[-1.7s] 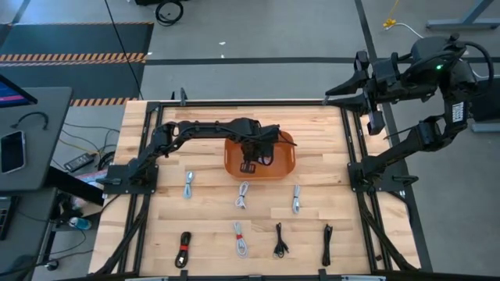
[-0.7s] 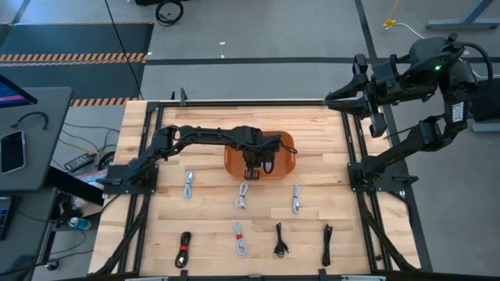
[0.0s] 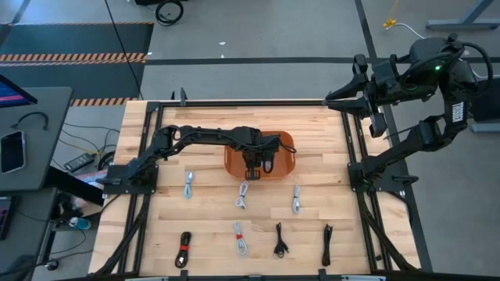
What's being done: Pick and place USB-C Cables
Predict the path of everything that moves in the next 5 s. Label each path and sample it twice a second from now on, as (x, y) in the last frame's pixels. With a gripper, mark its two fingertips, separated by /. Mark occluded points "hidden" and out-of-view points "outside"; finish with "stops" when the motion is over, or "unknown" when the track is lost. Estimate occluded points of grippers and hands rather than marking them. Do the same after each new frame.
white cable with black tie: (188, 185) (188, 185) (188, 185) (188, 185) (188, 185) (188, 185) (190, 185) (195, 183) (197, 183) (196, 183) (212, 175)
robot's left gripper: (255, 163)/(255, 164) (256, 161)/(256, 165) (254, 158)/(255, 159) (235, 141)/(236, 143) (205, 147)/(207, 149) (179, 173)/(188, 177) (177, 188)/(189, 191) (195, 189)/(206, 190) (194, 185)/(205, 185) (196, 185)/(205, 186) (209, 171)/(210, 172)
robot's right gripper: (328, 107)/(326, 99) (328, 107)/(326, 99) (328, 107)/(326, 99) (329, 110)/(327, 101) (331, 108)/(329, 100) (324, 105)/(322, 97) (318, 109)/(315, 101) stops

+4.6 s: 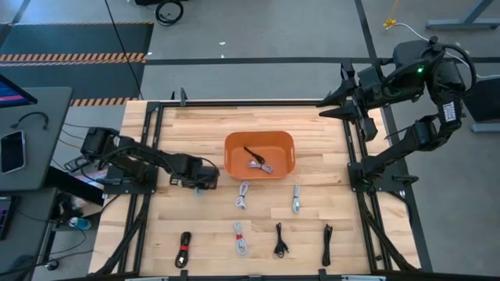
white cable with black tie: (196, 183) (216, 173) (236, 164) (253, 158) (257, 166) (255, 171) stops
robot's left gripper: (196, 186)/(201, 186) (210, 159)/(211, 159) (238, 133)/(238, 134) (252, 160)/(251, 161) (255, 164)/(255, 165) (259, 158)/(259, 164) (240, 136)/(243, 143) (206, 158)/(211, 165) (179, 188)/(184, 194) stops
robot's right gripper: (319, 115)/(316, 107) (318, 112)/(316, 103) (318, 109)/(316, 101) (317, 105)/(315, 97) (317, 105)/(315, 97) (317, 108)/(315, 100) (318, 114)/(316, 106) (306, 145)/(307, 140) (303, 210)/(307, 207) (333, 249)/(339, 246) (323, 247)/(335, 244)

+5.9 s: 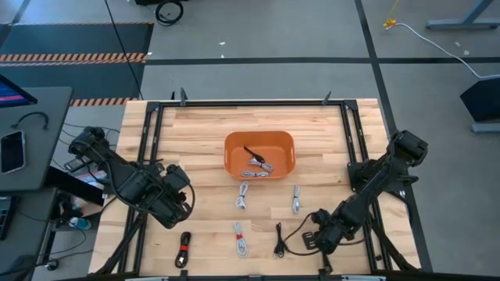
long black bundled cable: (324, 253) (295, 201) (276, 149) (267, 152) (264, 164) stops
robot's left gripper: (180, 187)/(185, 194) (182, 184)/(187, 191) (186, 176)/(190, 183) (188, 168)/(193, 174) stops
robot's right gripper: (318, 248)/(321, 247) (282, 190)/(284, 188) (268, 138)/(269, 136) (260, 158)/(260, 156) (260, 169)/(260, 167) (261, 170)/(259, 164) (260, 163)/(259, 157) (286, 159)/(290, 153) (302, 184)/(310, 178) (290, 202)/(302, 198) (287, 204)/(299, 202)

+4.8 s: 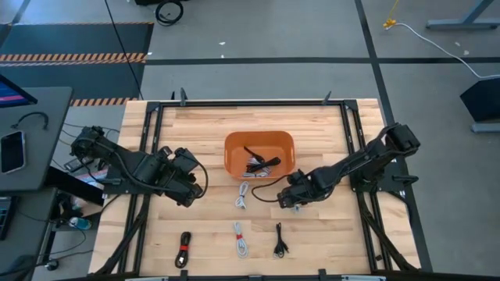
slim white bundled cable: (296, 199) (296, 199) (274, 214) (270, 166) hidden (270, 154) hidden hidden hidden (266, 162) (266, 162)
robot's left gripper: (188, 167)/(193, 174) (188, 167)/(193, 174) (188, 167)/(193, 174) (189, 166)/(194, 173) (190, 163)/(195, 169) (190, 162)/(196, 169) (190, 162)/(196, 169) (191, 162)/(196, 169) (191, 162)/(196, 169) (187, 172)/(193, 177) (156, 223)/(164, 226)
robot's right gripper: (287, 203)/(299, 200) (292, 206)/(298, 205) (267, 219)/(268, 218) (269, 163)/(270, 162) (273, 152)/(273, 151) (270, 155)/(270, 154) (270, 160)/(270, 159) (271, 166)/(271, 165) (273, 167)/(271, 162) (266, 138)/(266, 132) (289, 93)/(292, 88)

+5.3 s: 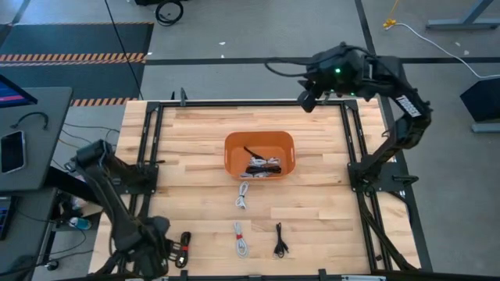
black cable with red strap: (184, 250) hidden (183, 251) (183, 251) (182, 251) (182, 252) (186, 229) (191, 191) (195, 157) (197, 149) (206, 147)
robot's left gripper: (160, 247)/(167, 249) (186, 252)/(194, 252) (193, 259)/(206, 259) (188, 248)/(200, 247) (175, 245)/(188, 245) (175, 248)/(187, 249) (181, 251)/(190, 252) (195, 224)/(197, 225) (198, 154)/(200, 155) (199, 147)/(201, 149) (209, 145)/(211, 146)
robot's right gripper: (298, 82)/(303, 77) (296, 89)/(299, 83) (294, 94)/(296, 87) (295, 92)/(296, 85) (295, 90)/(296, 83) (293, 91)/(295, 84) (292, 92)/(293, 84) (294, 93)/(296, 88) (274, 120)/(274, 117) (229, 153)/(229, 148) (216, 161)/(216, 150)

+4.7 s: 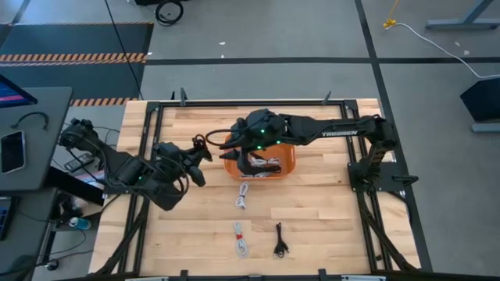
black cable with red strap: (201, 149) (209, 145) (211, 144) (213, 143) (221, 143) (244, 143) (266, 143) (271, 152) (272, 154) (272, 158) (272, 158)
robot's left gripper: (204, 147)/(206, 148) (212, 143)/(214, 144) (215, 141)/(217, 143) (216, 141)/(217, 143) (218, 136)/(228, 147) (210, 136)/(219, 149) (208, 136)/(218, 148) (206, 134)/(217, 146) (206, 134)/(217, 146) (206, 134)/(217, 146) (201, 162)/(213, 168)
robot's right gripper: (220, 157)/(220, 149) (216, 161)/(216, 149) (215, 157)/(215, 145) (216, 146)/(216, 145) (220, 138)/(220, 137) (261, 133)/(261, 132) (275, 147)/(275, 147) (278, 158)/(278, 158) (281, 159)/(281, 158) (278, 162)/(278, 158) (261, 136)/(261, 131)

